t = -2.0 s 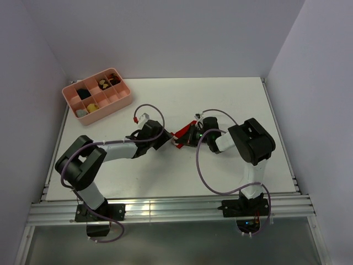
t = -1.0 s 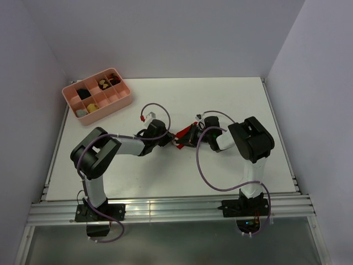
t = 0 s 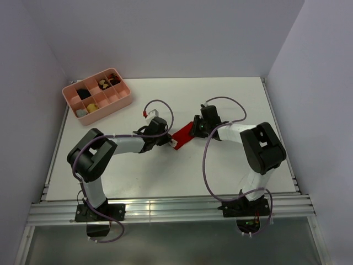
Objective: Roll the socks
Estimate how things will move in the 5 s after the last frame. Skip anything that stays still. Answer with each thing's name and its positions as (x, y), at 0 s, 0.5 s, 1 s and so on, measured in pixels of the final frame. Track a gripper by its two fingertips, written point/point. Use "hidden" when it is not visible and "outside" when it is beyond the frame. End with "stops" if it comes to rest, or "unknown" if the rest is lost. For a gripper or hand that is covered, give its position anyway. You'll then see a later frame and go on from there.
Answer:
robot's left gripper: (170, 138)/(171, 137) (168, 140)/(169, 140) (170, 140)/(171, 140) (170, 140)/(172, 140) (170, 140)/(171, 140) (170, 141)/(172, 141) (168, 140)/(170, 139) (157, 140)/(167, 133) (161, 141)/(170, 135) (163, 143)/(172, 138) (168, 141)/(171, 139)
robot's right gripper: (189, 134)/(193, 134) (185, 128)/(188, 129) (187, 131)/(191, 131) (178, 142)/(184, 140) (172, 148)/(178, 143) (171, 149)/(178, 144) (173, 145)/(173, 145) stops

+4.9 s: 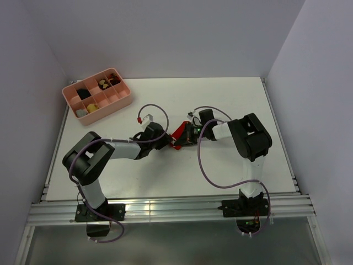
robot's left gripper: (168, 141)/(172, 139) (171, 139)/(171, 139) (170, 139)/(170, 139) (169, 140)/(169, 140) (169, 141)/(169, 141) (168, 141)/(169, 140) (156, 145)/(167, 139) (158, 143)/(168, 137) (162, 141)/(170, 135) (164, 139)/(172, 134) (168, 137)/(171, 135)
robot's right gripper: (176, 145)/(176, 145) (177, 142)/(180, 142) (176, 139)/(183, 136) (173, 146)/(179, 141) (170, 148)/(176, 143) (173, 145)/(173, 145) (172, 142)/(172, 142) (173, 141)/(173, 141) (177, 140)/(177, 140) stops

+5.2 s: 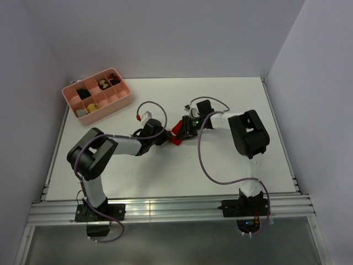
red sock: (178, 132) (177, 134) (176, 137) (177, 137) (178, 137) (174, 137) stops
robot's left gripper: (169, 137)/(171, 135) (167, 137)/(170, 135) (165, 140)/(168, 139) (165, 142)/(168, 141) (165, 142)/(168, 141) (156, 144)/(164, 139) (153, 144)/(162, 137) (158, 144)/(166, 137) (164, 140)/(166, 138) stops
robot's right gripper: (175, 139)/(177, 140) (178, 141)/(183, 138) (170, 145)/(177, 140) (168, 151)/(174, 145) (169, 148)/(173, 146) (168, 147)/(171, 145) (167, 145)/(169, 145) (167, 144)/(168, 145) (167, 144)/(169, 145) (174, 142)/(180, 141) (167, 148)/(175, 141)

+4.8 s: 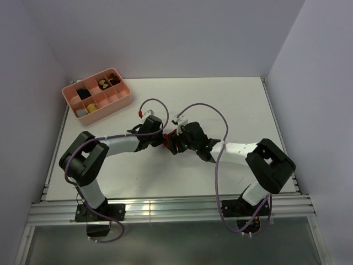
robot's left gripper: (166, 140)/(166, 140) (166, 141)/(166, 140) (166, 141)/(166, 141) (157, 145)/(167, 138) (156, 143)/(165, 135) (159, 143)/(168, 136) (164, 140)/(169, 135) stops
robot's right gripper: (168, 146)/(176, 140) (166, 151)/(174, 144) (168, 148)/(172, 145) (168, 147)/(169, 146) (171, 142)/(172, 142) (172, 143)/(173, 143) (173, 143)/(174, 144) (175, 142)/(179, 142) (170, 143)/(178, 138) (168, 147)/(176, 140) (171, 145)/(172, 144)

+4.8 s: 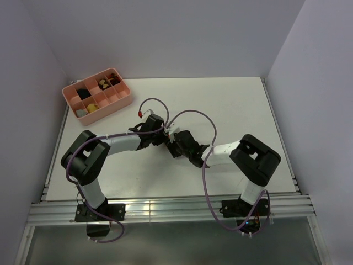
robot's left gripper: (166, 140)/(168, 138) (163, 140)/(168, 136) (156, 142)/(167, 133) (157, 143)/(167, 135) (163, 140)/(166, 137) (163, 140)/(167, 138) (163, 141)/(167, 139) (164, 142)/(167, 140) (165, 142)/(168, 141) (161, 142)/(168, 138) (155, 142)/(165, 136)
robot's right gripper: (169, 148)/(175, 143) (171, 144)/(171, 144) (170, 141)/(170, 141) (171, 143)/(171, 143) (171, 144)/(171, 144) (170, 143)/(176, 142) (170, 150)/(178, 145) (165, 148)/(173, 141) (167, 148)/(172, 144) (168, 144)/(168, 144) (170, 140)/(170, 140)

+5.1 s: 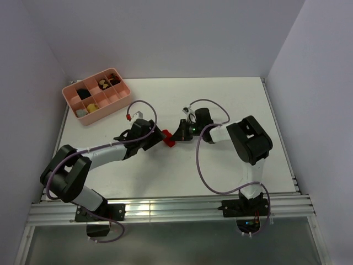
robot's left gripper: (155, 142)/(165, 136) (158, 144)/(167, 137) (164, 140)/(166, 138) (165, 139)/(166, 138) (165, 139)/(166, 138) (165, 139)/(166, 138) (161, 140)/(167, 136) (156, 142)/(166, 135) (160, 140)/(167, 134) (160, 140)/(168, 133) (164, 137)/(169, 134)
robot's right gripper: (171, 140)/(171, 140) (170, 142)/(170, 142) (171, 142)/(171, 142) (172, 141)/(178, 139) (168, 146)/(176, 140) (167, 148)/(174, 141) (170, 144)/(170, 144) stops

